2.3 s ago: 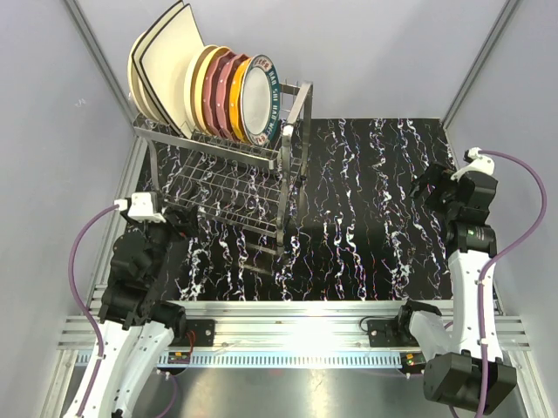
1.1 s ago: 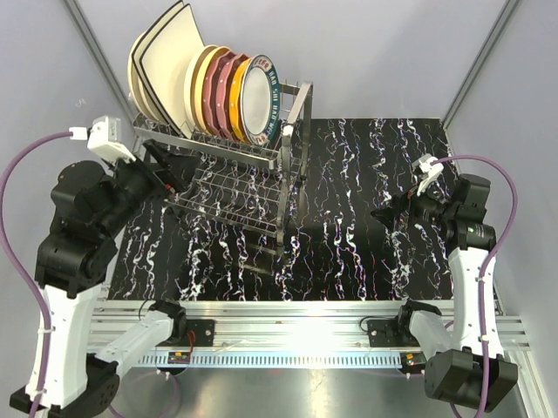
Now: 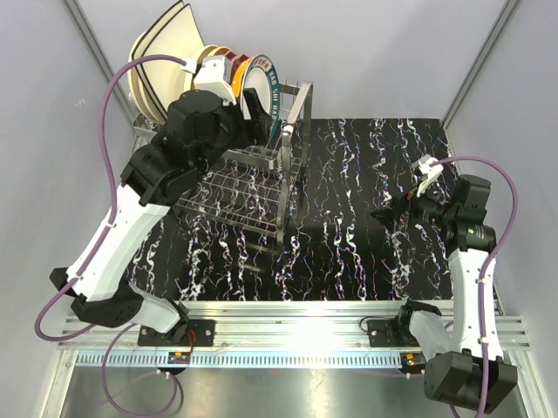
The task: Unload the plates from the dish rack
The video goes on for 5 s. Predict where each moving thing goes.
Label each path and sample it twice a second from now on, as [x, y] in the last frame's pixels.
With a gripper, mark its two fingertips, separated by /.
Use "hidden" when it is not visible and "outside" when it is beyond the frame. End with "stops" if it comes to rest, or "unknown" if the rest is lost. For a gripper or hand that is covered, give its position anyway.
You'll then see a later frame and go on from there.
white plate with green lettered rim: [260, 100] [260, 100] [262, 100] [267, 100] [270, 99] [268, 85] [251, 67] [241, 91] [259, 152] [283, 207] [295, 237]
robot's left gripper: [241, 120]/[271, 119] [242, 120]/[272, 119] [245, 118]/[269, 118] [248, 116]/[262, 117] [250, 113]/[253, 113] [248, 101]/[251, 101] [236, 83]/[239, 83] [206, 106]/[208, 106] [249, 172]/[251, 173] [266, 216]/[267, 217] [273, 249]/[274, 249]
robot's right gripper: [373, 212]/[394, 197] [373, 212]/[394, 197] [373, 213]/[394, 197] [373, 213]/[394, 198] [373, 213]/[394, 198] [373, 214]/[394, 198] [373, 214]/[394, 198] [373, 214]/[394, 198] [373, 218]/[394, 201] [377, 222]/[400, 204] [377, 226]/[400, 209]

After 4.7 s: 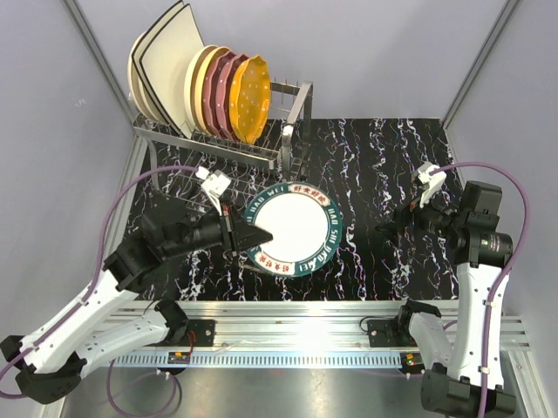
white plate with green lettered rim: [293, 229] [296, 245] [299, 260] [303, 258] [306, 251] [308, 244] [313, 233] [355, 197] [354, 171] [339, 147] [338, 148]
robot's left gripper: [271, 235]/[272, 235] [276, 258]/[277, 259] [281, 265]/[282, 265] [285, 263]/[286, 263] [289, 258]/[289, 258] [291, 250]/[292, 250] [275, 236]/[289, 241] [226, 216]/[252, 228] [204, 221]/[233, 233] [189, 221]/[219, 232] [186, 223]/[216, 232]
robot's right gripper: [377, 226]/[400, 208] [376, 226]/[398, 209] [367, 234]/[383, 219] [360, 237]/[371, 224] [344, 242]/[351, 228] [326, 233]/[330, 225] [332, 220]/[332, 220] [384, 196]/[384, 196] [373, 165]/[373, 165] [354, 152]/[354, 153] [347, 146]/[360, 157]

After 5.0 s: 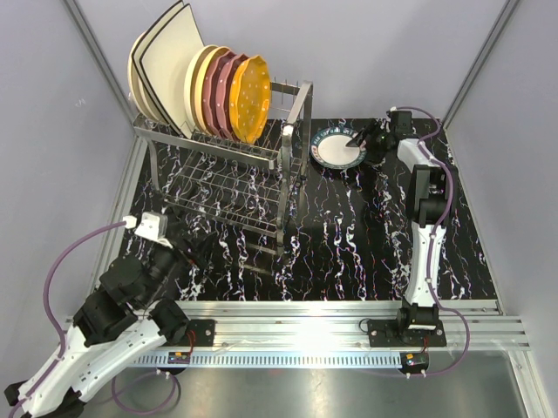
robot's left gripper: [186, 223]/[216, 232] [181, 214]/[212, 218] [189, 200]/[222, 204] [195, 174]/[231, 179] [216, 128]/[253, 129] [234, 111]/[264, 113] [233, 108]/[263, 110] [230, 105]/[257, 107] [236, 105]/[248, 106] [239, 104]/[248, 105] [240, 100]/[249, 102]
robot's right gripper: [347, 147]/[360, 158] [359, 163]/[382, 169] [361, 191]/[381, 180] [367, 215]/[387, 198] [367, 219]/[386, 202] stops

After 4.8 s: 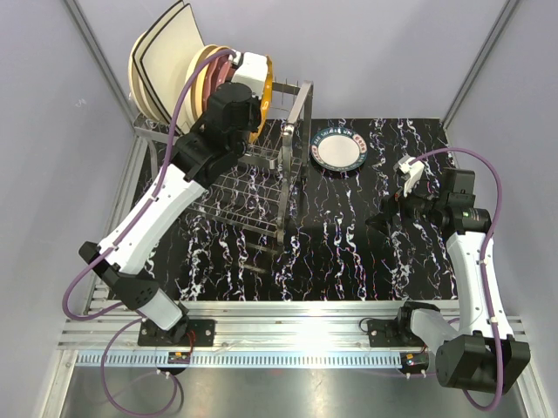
orange polka-dot plate: [260, 99] [259, 98] [258, 99] [254, 91] [250, 82] [247, 86] [237, 98] [246, 133] [261, 175] [274, 211] [282, 233]
robot's left gripper: [240, 101]/[249, 103] [240, 99]/[249, 101] [240, 99]/[249, 102] [227, 80]/[236, 82] [230, 78]/[239, 80] [227, 84]/[235, 85] [210, 91]/[217, 91] [217, 134]/[221, 136] [243, 169]/[247, 169] [256, 203]/[259, 204] [268, 223]/[270, 224]

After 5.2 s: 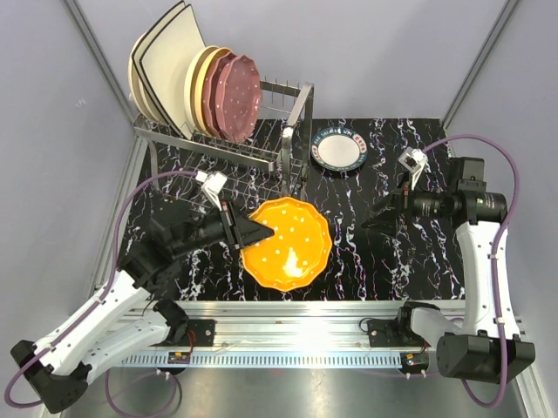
orange polka-dot plate: [286, 244] [293, 244] [298, 239] [300, 239] [317, 224] [357, 196] [387, 178] [398, 163] [402, 149] stops
robot's left gripper: [271, 230]/[273, 231] [279, 230]/[281, 231] [284, 226]/[286, 227] [285, 224]/[288, 225] [280, 218]/[289, 221] [232, 205]/[254, 222] [201, 214]/[231, 227] [196, 214]/[226, 226] [194, 214]/[225, 226] stops
robot's right gripper: [362, 224]/[372, 207] [337, 230]/[340, 218] [319, 231]/[319, 225] [315, 231]/[315, 230] [329, 222]/[329, 222] [376, 198]/[379, 199] [400, 181]/[404, 184] [407, 168]/[410, 174] [409, 154]/[411, 159] [408, 147]/[413, 159] [410, 150]/[422, 170]

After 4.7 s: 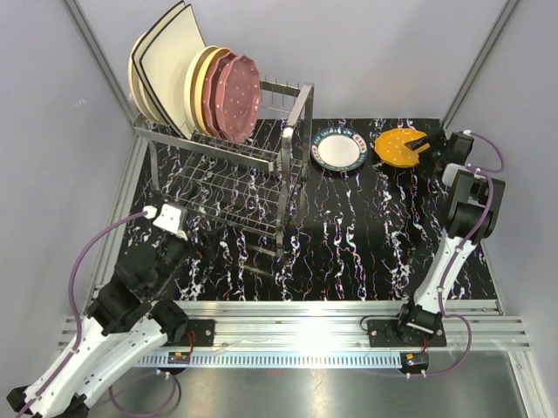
robot's left gripper: [192, 214]/[223, 226] [189, 214]/[220, 226] [186, 214]/[218, 224] [181, 210]/[214, 216] [179, 196]/[211, 202] [185, 174]/[219, 180] [180, 134]/[216, 135] [215, 102]/[244, 103] stops
robot's right gripper: [407, 145]/[415, 164] [416, 155]/[429, 175] [423, 154]/[442, 173] [388, 175]/[407, 174] [379, 203]/[398, 192] [381, 206]/[401, 195] stops

